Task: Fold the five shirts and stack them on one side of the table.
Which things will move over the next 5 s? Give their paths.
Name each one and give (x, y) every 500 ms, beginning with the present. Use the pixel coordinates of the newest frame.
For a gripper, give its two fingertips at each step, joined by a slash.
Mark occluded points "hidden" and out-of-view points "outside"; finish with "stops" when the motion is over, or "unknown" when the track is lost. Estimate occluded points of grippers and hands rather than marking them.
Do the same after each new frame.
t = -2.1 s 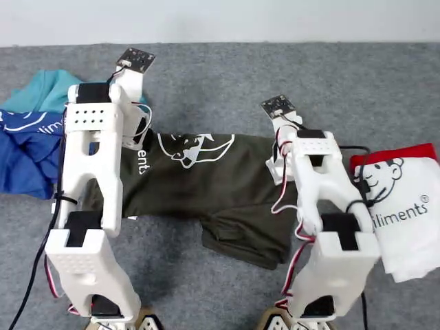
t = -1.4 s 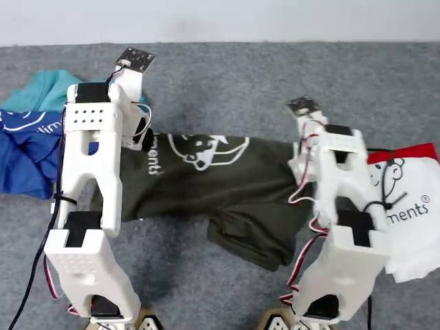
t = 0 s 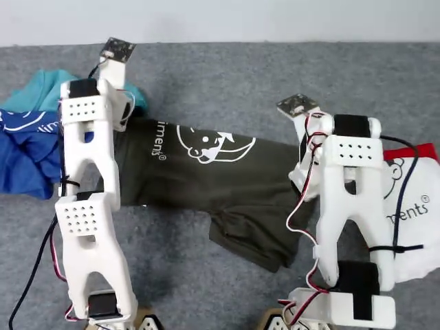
dark olive green shirt: (221, 184) (221, 184) (221, 184) (221, 184) (221, 184) (221, 184) (220, 182) (216, 175) (213, 172) stops
left gripper: (109, 138)/(120, 136) (131, 142)/(143, 145) (159, 175)/(172, 182) stops
right gripper: (306, 187)/(319, 184) (282, 227)/(289, 214) (274, 256)/(281, 238) (274, 265)/(282, 247) (272, 264)/(277, 253) (271, 262)/(275, 255) (268, 246)/(271, 241) (268, 211)/(271, 206) (274, 191)/(278, 187) (276, 170)/(282, 165) (271, 185)/(281, 179)

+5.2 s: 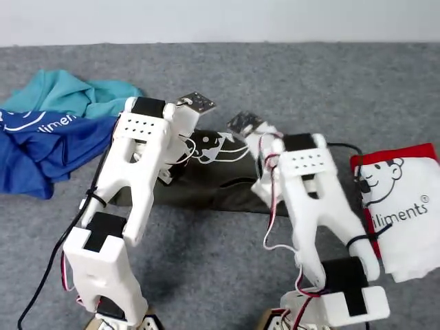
dark olive green shirt: (213, 171) (212, 170) (212, 170) (212, 170) (212, 170) (212, 170) (213, 170) (220, 169) (238, 170) (252, 172) (261, 174)
left gripper: (159, 176)/(171, 183) (159, 176)/(171, 183) (148, 174)/(163, 179) (122, 169)/(142, 169) (96, 164)/(122, 159) (97, 162)/(117, 159) (109, 158)/(113, 158) (129, 147)/(134, 148) (176, 140)/(181, 142) (245, 156)/(249, 159) (285, 167)/(289, 171)
right gripper: (268, 195)/(280, 188) (267, 194)/(278, 187) (268, 195)/(279, 188) (272, 198)/(283, 191) (276, 201)/(287, 193) (276, 201)/(287, 193) (276, 201)/(287, 193) (312, 198)/(323, 194) (345, 198)/(357, 197) (364, 204)/(376, 204) (377, 208)/(388, 209)

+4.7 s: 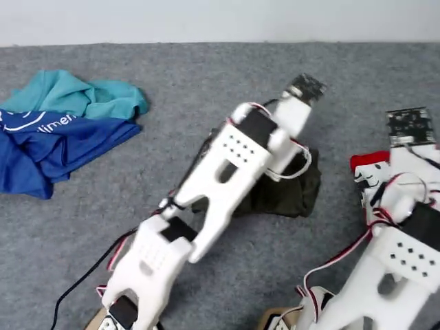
dark olive green shirt: (258, 173) (263, 175) (266, 175) (266, 176) (265, 178) (264, 179) (262, 177) (265, 176) (303, 164) (361, 174) (398, 200)
left gripper: (272, 163)/(276, 166) (293, 168)/(297, 171) (301, 168)/(310, 176) (259, 141)/(278, 148) (206, 108)/(235, 110) (153, 74)/(192, 73) stops
right gripper: (372, 206)/(384, 207) (377, 208)/(389, 209) (377, 208)/(389, 209) (357, 198)/(371, 197) (331, 186)/(348, 182) (305, 173)/(324, 167) (299, 168)/(311, 164) (302, 163)/(307, 161) (339, 150)/(343, 150) (402, 161)/(407, 163) outside

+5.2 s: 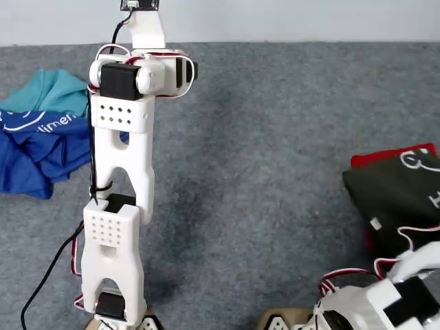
royal blue shirt: (49, 147) (49, 147) (49, 147) (49, 147) (49, 147) (49, 147) (49, 148) (65, 146) (188, 86) (196, 140) (213, 169)
left gripper: (153, 74)/(193, 73) (162, 75)/(202, 75) (162, 75)/(202, 75) (162, 75)/(202, 75) (124, 84)/(162, 78) (1, 141)/(25, 124) (16, 159)/(30, 153) (52, 129)/(57, 126) (163, 74)/(170, 75) (200, 103)/(207, 105) (276, 162)/(282, 168)

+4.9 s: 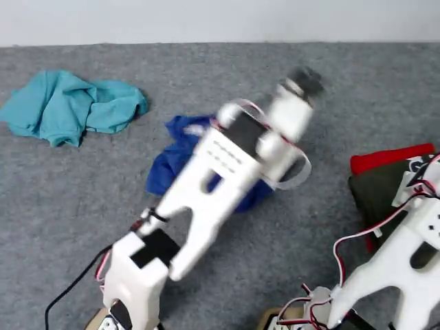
royal blue shirt: (210, 165) (226, 184) (232, 191) (232, 191) (232, 191) (232, 191) (231, 189) (241, 168) (267, 167) (272, 165) (272, 165)
left gripper: (274, 162)/(279, 166) (284, 166)/(292, 179) (237, 145)/(253, 159) (133, 130)/(167, 129) (87, 138)/(130, 132) (89, 141)/(131, 136) stops
right gripper: (403, 201)/(412, 208) (403, 201)/(412, 208) (383, 195)/(394, 199) (297, 182)/(313, 178) (231, 161)/(249, 152) (207, 158)/(220, 150) (210, 148)/(215, 145) (264, 105)/(269, 103) (312, 114)/(320, 113) (255, 140)/(268, 135) (233, 205)/(246, 195)

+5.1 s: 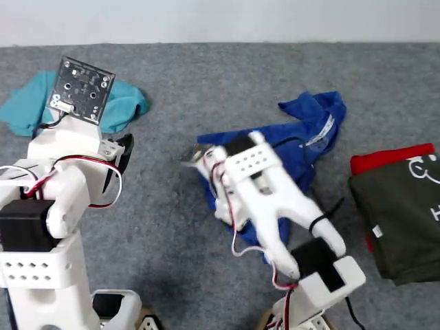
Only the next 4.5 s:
royal blue shirt: (272, 165) (272, 165) (271, 166) (274, 168) (279, 169) (279, 169) (279, 169) (280, 164) (276, 156) (268, 144)
left gripper: (89, 141)/(131, 136) (89, 141)/(131, 136) (91, 142)/(133, 137) (159, 155)/(196, 160) (253, 215)/(272, 235) (265, 249)/(279, 273) (268, 253)/(275, 264) (259, 223)/(263, 230) (219, 181)/(223, 185) (151, 135)/(157, 138)
right gripper: (232, 219)/(244, 208) (228, 220)/(235, 214) (250, 200)/(254, 197) (323, 181)/(328, 180) (374, 177)/(379, 177) (377, 179)/(382, 179) (377, 179)/(382, 179) (375, 182)/(380, 182) (373, 176)/(378, 176) (371, 159)/(377, 159)

